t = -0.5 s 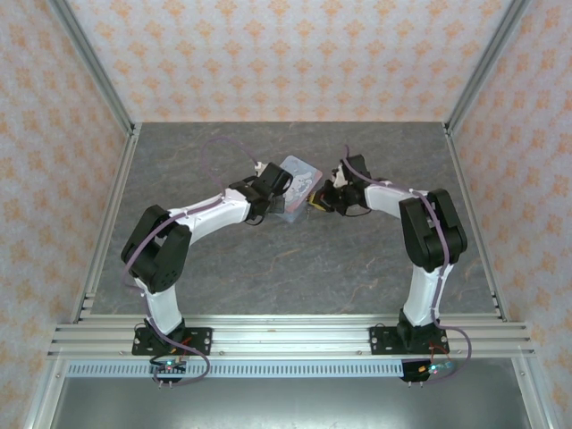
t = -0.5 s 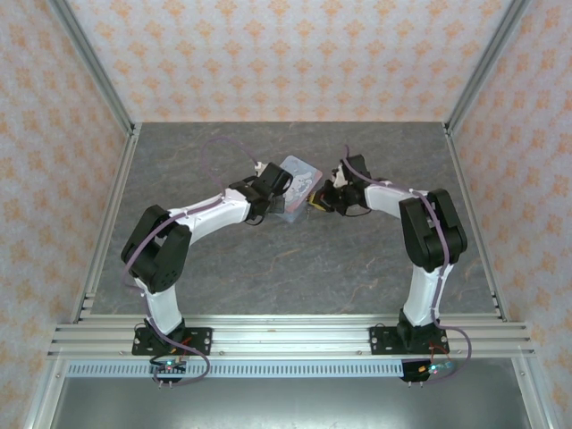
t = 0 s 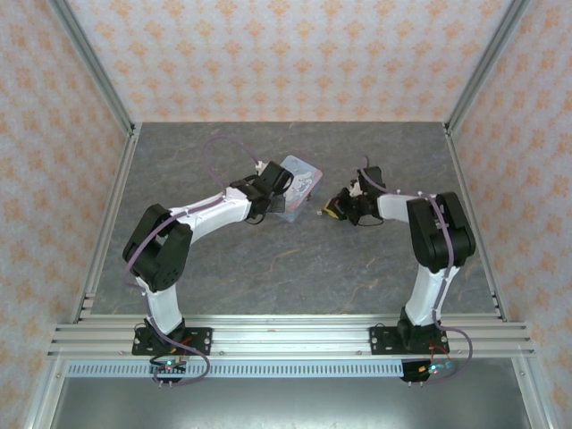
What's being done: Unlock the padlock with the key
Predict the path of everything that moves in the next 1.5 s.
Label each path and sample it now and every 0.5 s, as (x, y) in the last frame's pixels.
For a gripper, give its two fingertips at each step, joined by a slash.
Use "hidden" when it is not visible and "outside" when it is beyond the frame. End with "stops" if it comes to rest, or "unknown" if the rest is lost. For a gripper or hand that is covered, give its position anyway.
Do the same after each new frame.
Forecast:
robot's left gripper: (268, 201)/(273, 201) (254, 207)/(283, 209) (192, 175)/(227, 169) (142, 216)/(174, 205)
robot's right gripper: (327, 209)/(327, 209) (344, 202)/(362, 222) (393, 183)/(421, 201) (403, 202)/(434, 216)

